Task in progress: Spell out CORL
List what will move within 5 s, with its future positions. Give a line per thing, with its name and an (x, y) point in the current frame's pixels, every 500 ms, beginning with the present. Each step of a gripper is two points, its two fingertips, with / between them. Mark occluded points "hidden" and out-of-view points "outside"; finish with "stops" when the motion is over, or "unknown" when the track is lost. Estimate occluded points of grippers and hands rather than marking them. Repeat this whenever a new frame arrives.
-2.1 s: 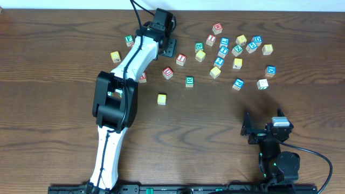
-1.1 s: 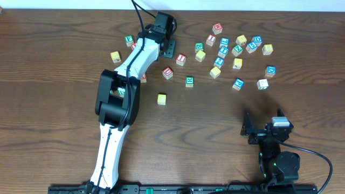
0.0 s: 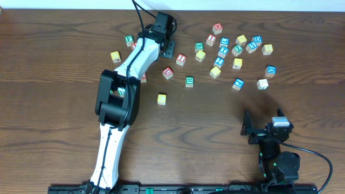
robot's left gripper: (159, 48)/(165, 49) (155, 27)/(161, 28) (169, 59)/(175, 61) (167, 87)/(174, 88) (166, 93)/(172, 94) (167, 92)/(173, 93) (172, 95)/(178, 96) stops

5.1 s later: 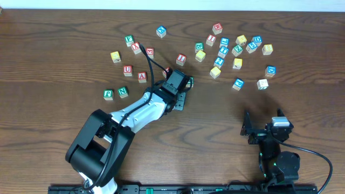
robot's left gripper: (170, 97)/(176, 98) (170, 97)/(176, 98) (167, 96)/(179, 98) (169, 92)/(180, 95) (173, 79)/(186, 82) (184, 58)/(195, 61) (191, 64)/(193, 65) (190, 69)/(192, 70) (190, 76)/(190, 77) (190, 76)/(191, 76) (192, 71)/(192, 71)

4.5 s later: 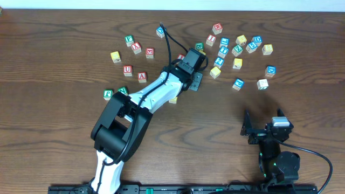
green R letter block: hidden hidden (189, 83) (188, 90) (186, 97) (184, 100) (184, 100) (184, 100) hidden hidden hidden
robot's left gripper: (190, 76)/(191, 77) (192, 71)/(192, 71) (190, 74)/(191, 74) (188, 80)/(189, 80) (191, 90)/(191, 91) (192, 89)/(193, 89) (190, 84)/(191, 84) (185, 96)/(186, 96) (185, 101)/(186, 101) (186, 102)/(186, 102) (182, 106)/(183, 106)

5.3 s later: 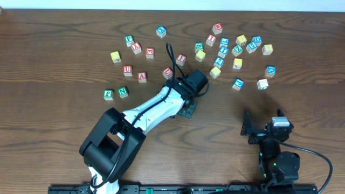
robot's left gripper: (180, 107)/(180, 108) (180, 106)/(181, 106) (181, 102)/(182, 102) (181, 99)/(181, 99) (175, 105)/(176, 106) (196, 82)/(196, 82) (195, 91)/(196, 91) (190, 85)/(191, 85) (189, 84)/(190, 85) (187, 89)/(188, 90) (188, 91)/(189, 91)

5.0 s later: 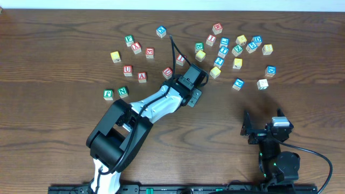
robot's left gripper: (188, 91)/(189, 91) (188, 94)/(189, 94) (190, 95)/(191, 96) (188, 98)/(189, 99) (191, 102)/(191, 102) (194, 109)/(194, 110) (188, 100)/(189, 101) (183, 101)/(184, 102) (186, 100)/(187, 100) (181, 96)/(183, 96) (178, 98)/(182, 97)

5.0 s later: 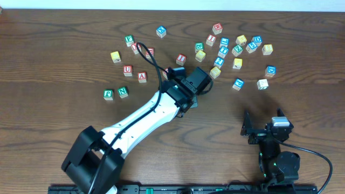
robot's left gripper: (178, 98)/(182, 97) (176, 95)/(185, 93) (176, 92)/(188, 89) (172, 98)/(184, 93) (173, 101)/(184, 96) (173, 103)/(184, 98) (172, 105)/(183, 100) (173, 105)/(183, 101) (173, 105)/(182, 101) (172, 106)/(182, 102) (171, 107)/(181, 103)

